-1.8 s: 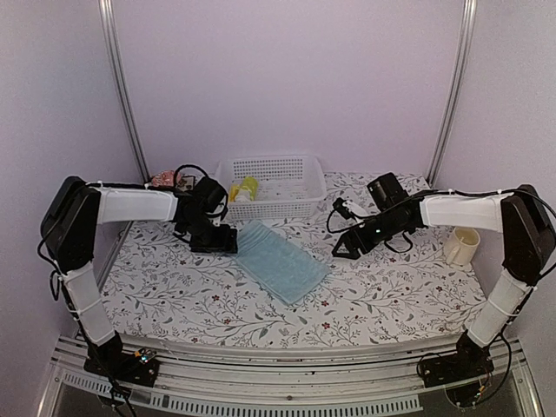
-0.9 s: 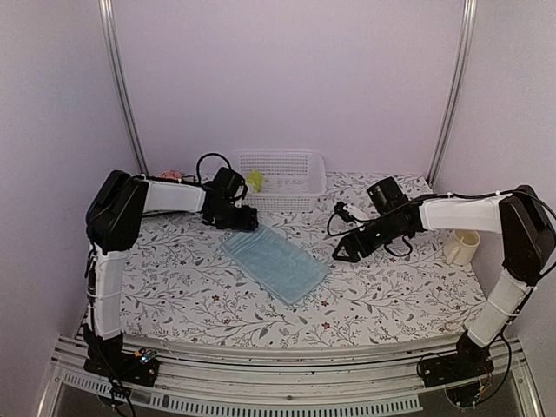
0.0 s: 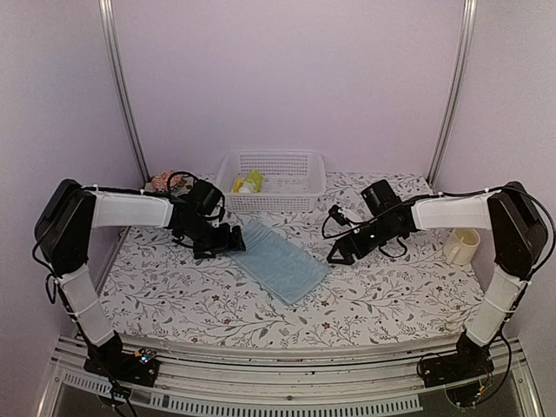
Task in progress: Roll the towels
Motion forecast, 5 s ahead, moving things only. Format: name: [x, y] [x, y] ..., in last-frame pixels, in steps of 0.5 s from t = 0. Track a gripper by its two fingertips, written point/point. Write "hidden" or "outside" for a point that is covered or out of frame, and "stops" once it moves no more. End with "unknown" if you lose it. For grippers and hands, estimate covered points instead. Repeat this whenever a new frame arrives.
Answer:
light blue towel: [276, 262] [278, 261] [285, 258] [290, 257] stops
robot's left gripper: [217, 255]/[245, 249] [228, 258]/[256, 251] [248, 238]/[274, 235] [267, 232]/[292, 233] [248, 215]/[274, 224] [255, 246]/[264, 279] [270, 269]/[270, 303] [275, 281]/[274, 294] [277, 290]/[277, 291] stops
robot's right gripper: [328, 260]/[343, 250] [314, 266]/[327, 257] [313, 284]/[323, 275] [314, 285]/[324, 272] [338, 237]/[359, 213] [346, 236]/[367, 208] [347, 238]/[368, 212] [342, 245]/[363, 217] [331, 288]/[335, 251] [320, 309]/[319, 279] [311, 300]/[312, 279]

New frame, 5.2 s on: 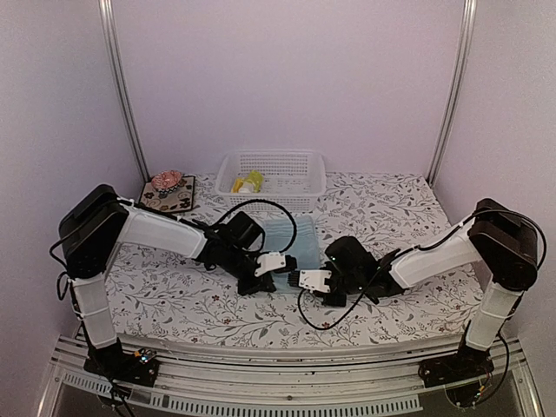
robot's left gripper: [273, 289]/[273, 289] [262, 274]/[264, 293] [254, 265]/[259, 291] [262, 261]/[267, 288] [262, 253]/[269, 281] [270, 264]/[274, 290] [267, 261]/[274, 285] [271, 263]/[277, 284] [273, 264]/[280, 284] [270, 265]/[278, 282] [272, 261]/[281, 274]
robot's right gripper: [311, 291]/[311, 285] [307, 296]/[307, 295] [308, 298]/[308, 297] [311, 295]/[311, 294] [310, 294]/[311, 293] [310, 294]/[311, 293] [310, 294]/[311, 293] [309, 294]/[312, 290] [321, 268]/[328, 257] [322, 299]/[322, 277] [307, 303]/[305, 284]

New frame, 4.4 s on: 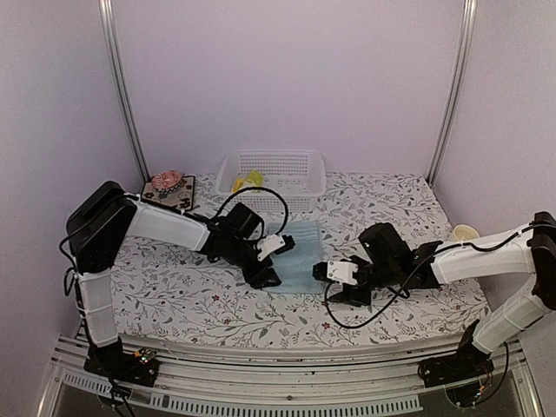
robot's left gripper: [270, 266]/[278, 283] [272, 261]/[280, 275] [272, 261]/[281, 273] [271, 262]/[280, 274] [250, 252]/[265, 271] [248, 252]/[257, 284] [266, 272]/[266, 305] [272, 284]/[271, 305] [275, 296]/[275, 298] [278, 295]/[278, 297] [279, 292]/[279, 293]
robot's right gripper: [328, 299]/[329, 278] [308, 304]/[306, 284] [308, 299]/[307, 284] [304, 288]/[304, 280] [301, 289]/[301, 287] [304, 295]/[304, 293] [303, 300]/[303, 298] [304, 299]/[304, 298] [306, 296]/[306, 293] [322, 288]/[324, 272] [322, 305]/[320, 282]

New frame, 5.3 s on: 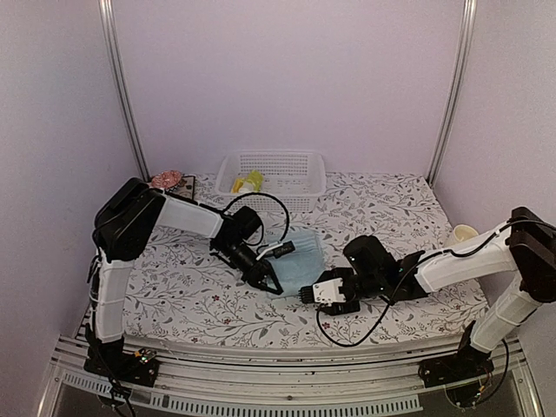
robot's left gripper: [280, 292]/[280, 292] [279, 291]/[279, 292] [279, 291]/[279, 291] [277, 287]/[278, 290] [248, 259]/[256, 277] [252, 273]/[256, 299] [270, 275]/[271, 303] [273, 282]/[274, 303] [274, 295]/[273, 299] [280, 293]/[280, 296] [279, 290]/[279, 292]
robot's right gripper: [316, 309]/[313, 287] [313, 305]/[311, 284] [312, 300]/[310, 281] [307, 289]/[307, 285] [304, 297]/[304, 294] [303, 296]/[303, 294] [301, 297]/[301, 295] [301, 297]/[301, 295] [302, 297]/[302, 294] [320, 298]/[320, 286] [324, 292]/[324, 274]

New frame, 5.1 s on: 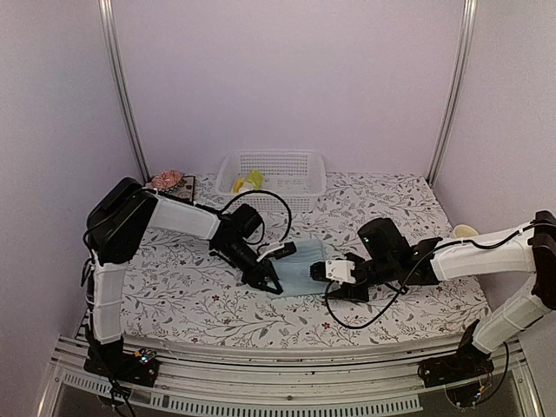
robot's left gripper: [279, 290]/[279, 291] [279, 289]/[280, 290] [279, 289]/[280, 289] [279, 288]/[280, 289] [279, 288]/[280, 289] [267, 277]/[271, 285] [256, 266]/[265, 286] [265, 266]/[271, 293] [273, 277]/[274, 289] [276, 282]/[276, 284] [277, 283]/[278, 284]
robot's right gripper: [323, 297]/[322, 279] [313, 303]/[311, 284] [312, 302]/[311, 284] [310, 298]/[308, 280] [307, 290]/[307, 281] [305, 289]/[305, 286] [308, 294]/[308, 290] [307, 294]/[308, 291] [308, 293]/[308, 290] [317, 299]/[316, 283] [310, 294]/[309, 271]

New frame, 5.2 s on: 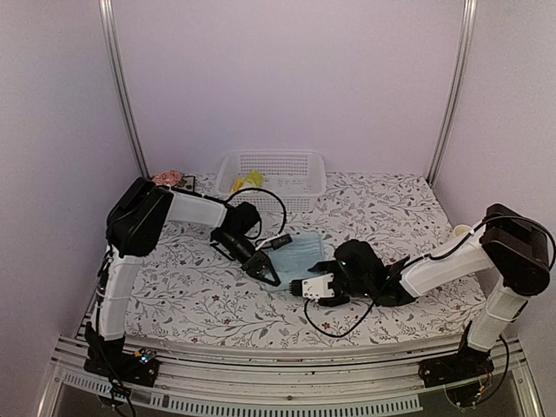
robot's left gripper: [278, 284]/[278, 285] [277, 286]/[277, 286] [271, 276]/[273, 282] [252, 246]/[258, 273] [261, 264]/[264, 299] [268, 273]/[269, 297] [274, 285]/[274, 288] [281, 284]/[281, 286] [281, 280]/[281, 281] stops
robot's right gripper: [311, 292]/[310, 270] [307, 285]/[308, 269] [303, 283]/[303, 279] [302, 288]/[302, 285] [293, 288]/[293, 286] [295, 288]/[295, 286] [298, 289]/[298, 285] [317, 288]/[319, 273] [325, 288]/[326, 266] [312, 287]/[311, 263] [304, 291]/[302, 268]

